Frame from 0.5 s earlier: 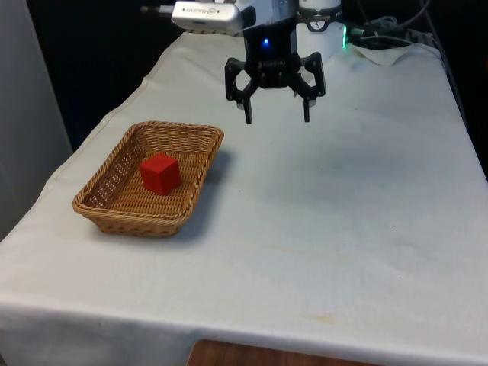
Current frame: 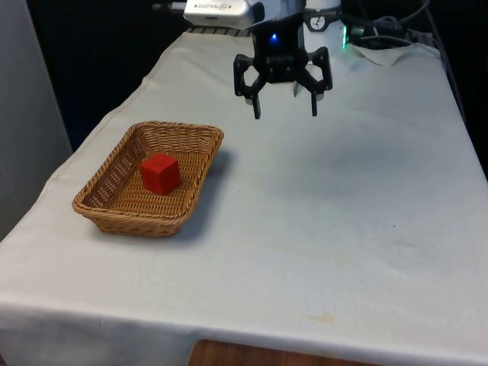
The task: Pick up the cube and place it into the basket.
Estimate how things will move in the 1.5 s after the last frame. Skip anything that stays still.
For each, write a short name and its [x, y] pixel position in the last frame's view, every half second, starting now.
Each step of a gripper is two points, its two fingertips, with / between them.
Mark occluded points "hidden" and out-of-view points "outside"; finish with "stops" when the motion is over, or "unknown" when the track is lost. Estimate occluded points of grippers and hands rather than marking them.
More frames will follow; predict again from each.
robot gripper: [258, 118]/[314, 115] [265, 101]/[322, 98] [272, 88]/[330, 84] [277, 80]/[335, 75]

